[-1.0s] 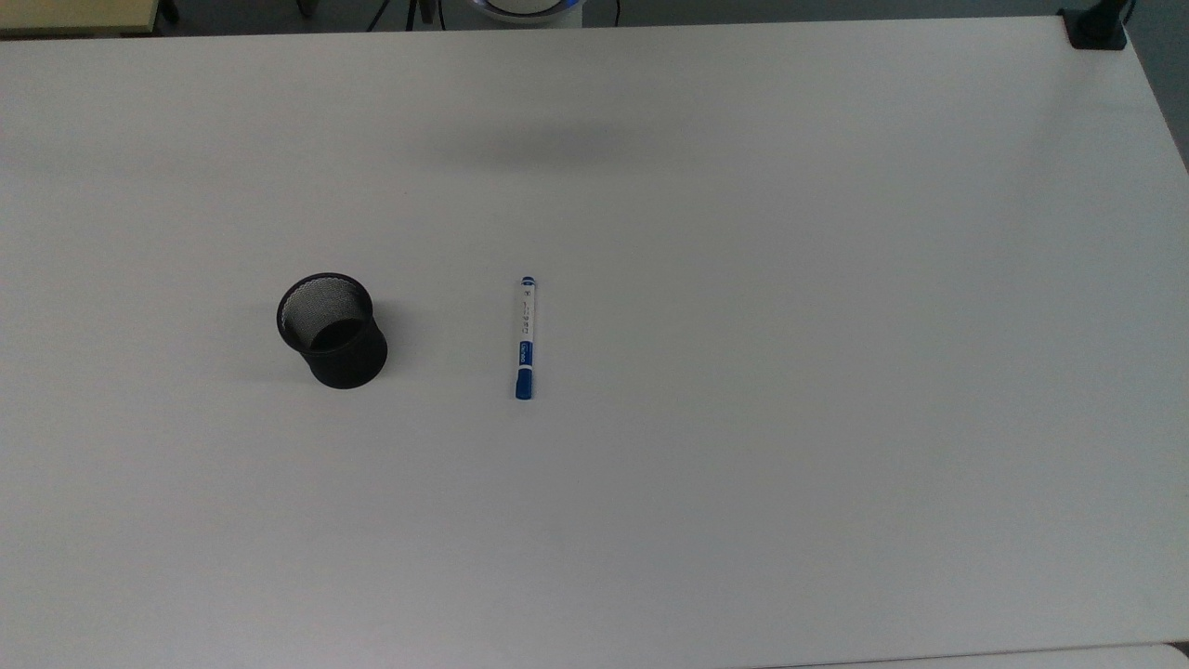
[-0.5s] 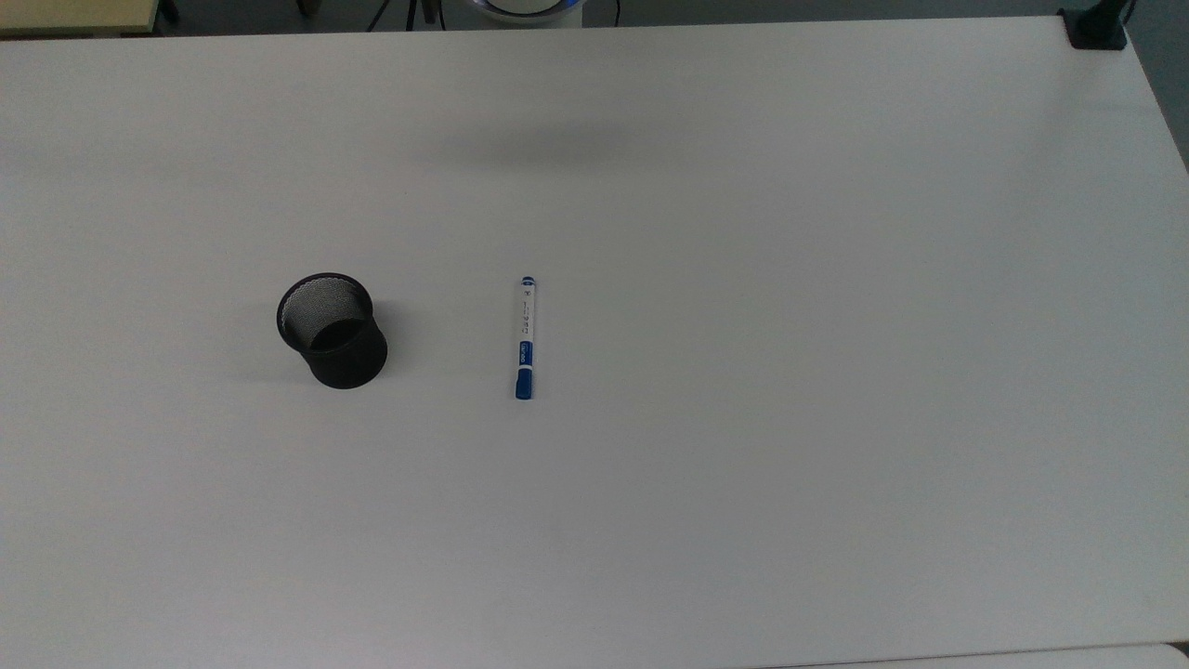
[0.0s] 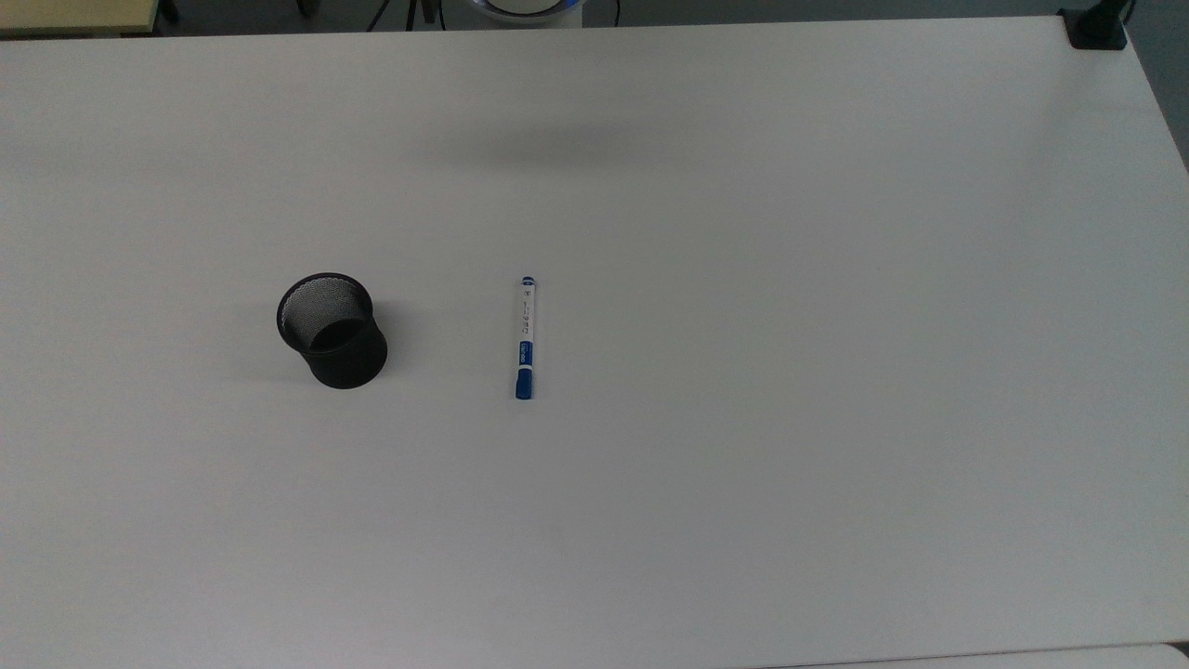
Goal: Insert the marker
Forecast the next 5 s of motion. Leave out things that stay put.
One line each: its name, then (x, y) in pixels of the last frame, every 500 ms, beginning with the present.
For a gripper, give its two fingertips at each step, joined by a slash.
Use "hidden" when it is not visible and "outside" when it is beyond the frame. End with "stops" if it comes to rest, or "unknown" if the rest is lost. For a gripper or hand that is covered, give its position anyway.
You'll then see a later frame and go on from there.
blue and white marker: (526, 338) (526, 338) (526, 338) (526, 338) (526, 338) (526, 338) (461, 313) (344, 247) (277, 264) (286, 303) (298, 328)
gripper: (317, 10)/(425, 18) (327, 58)/(432, 56) (386, 233)/(481, 237) (469, 337)/(554, 349) (482, 377)/(547, 388) (514, 397)/(531, 401) (421, 358)/(440, 363) (301, 278)/(320, 284) (227, 288)/(246, 294) (237, 330)/(257, 335) (239, 348)/(278, 359)

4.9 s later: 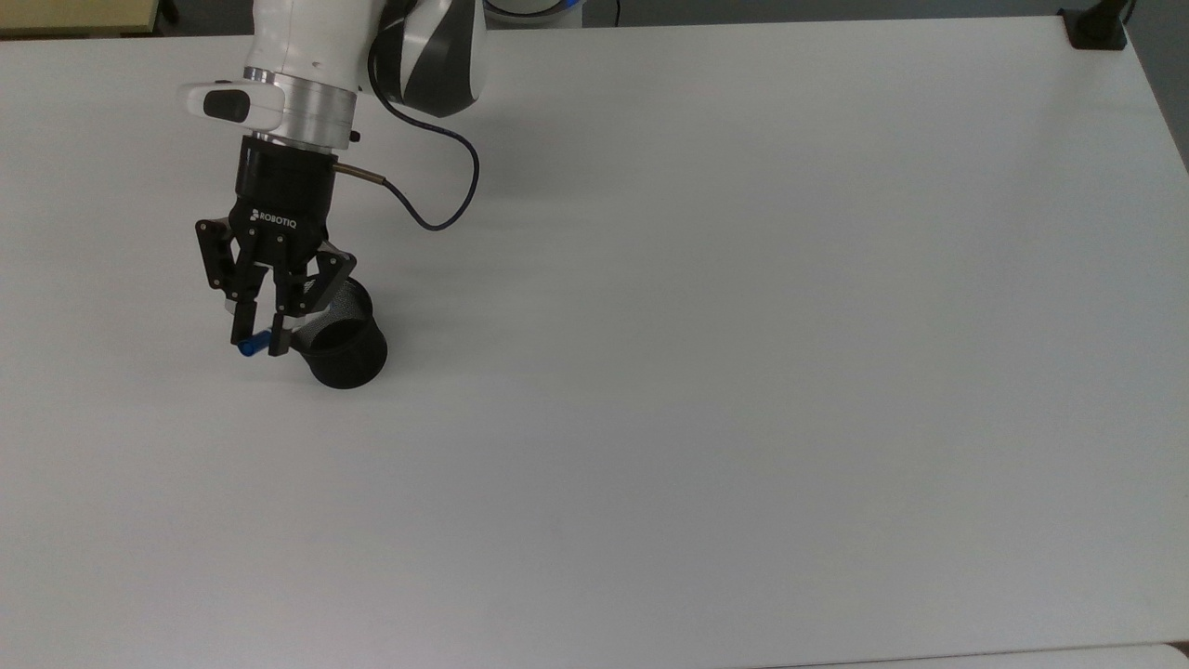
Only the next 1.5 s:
blue and white marker: (294, 327) (325, 334) stops
gripper: (244, 350)/(274, 358) (211, 331)/(295, 353) (176, 279)/(272, 308) (239, 144)/(336, 172)

